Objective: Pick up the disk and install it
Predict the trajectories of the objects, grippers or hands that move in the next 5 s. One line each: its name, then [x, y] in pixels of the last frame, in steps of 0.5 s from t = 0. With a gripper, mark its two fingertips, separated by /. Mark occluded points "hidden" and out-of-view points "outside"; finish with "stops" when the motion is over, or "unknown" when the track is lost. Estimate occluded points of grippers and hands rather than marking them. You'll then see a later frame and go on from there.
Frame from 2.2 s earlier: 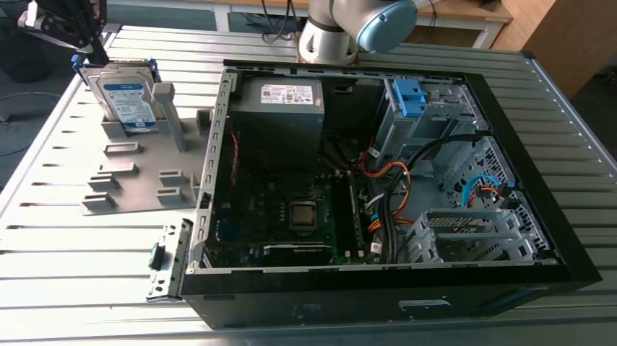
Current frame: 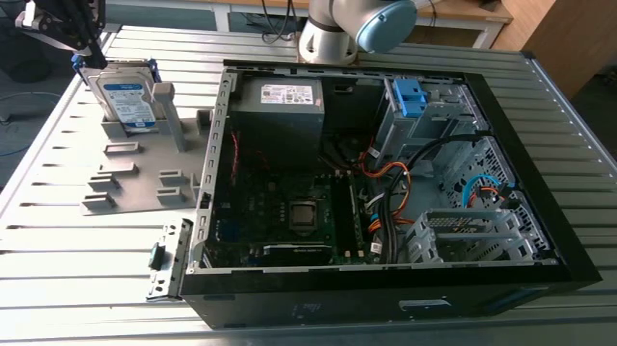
gripper: [99, 66]/[98, 66] [99, 66]/[98, 66] [99, 67]/[98, 67] [99, 67]/[98, 67] [99, 67]/[98, 67] [102, 63]/[95, 71] [104, 59]/[91, 74] stops

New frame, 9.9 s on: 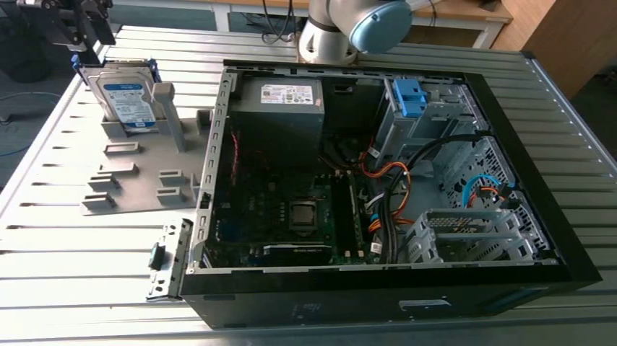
gripper: [108, 45]/[92, 63] [107, 43]/[91, 61] [106, 44]/[93, 62] [104, 48]/[92, 66] [104, 52]/[93, 70] [106, 54]/[96, 72] [110, 55]/[101, 73] [112, 63]/[103, 81] [115, 67]/[106, 85] stops

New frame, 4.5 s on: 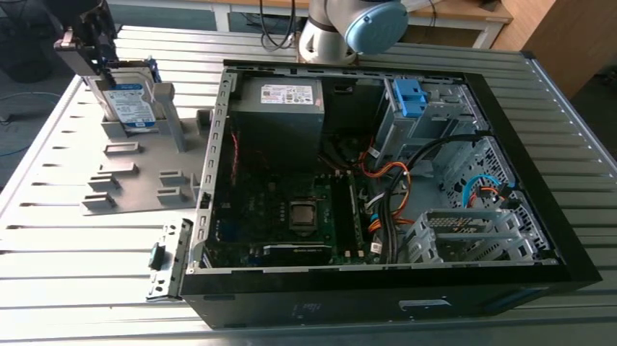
hard disk in blue caddy: [124, 96] [125, 95] [125, 95] [125, 94] [125, 93] [125, 92] [125, 91] [125, 90] [124, 88] [123, 86] [122, 83]
gripper: [116, 70]/[108, 88] [116, 70]/[108, 88] [116, 72]/[109, 88] [116, 75]/[111, 86] [115, 76]/[111, 86] [116, 76]/[111, 86] [115, 75]/[111, 85] [114, 73]/[109, 83] [112, 69]/[108, 79] [111, 67]/[106, 77] [110, 64]/[105, 74]

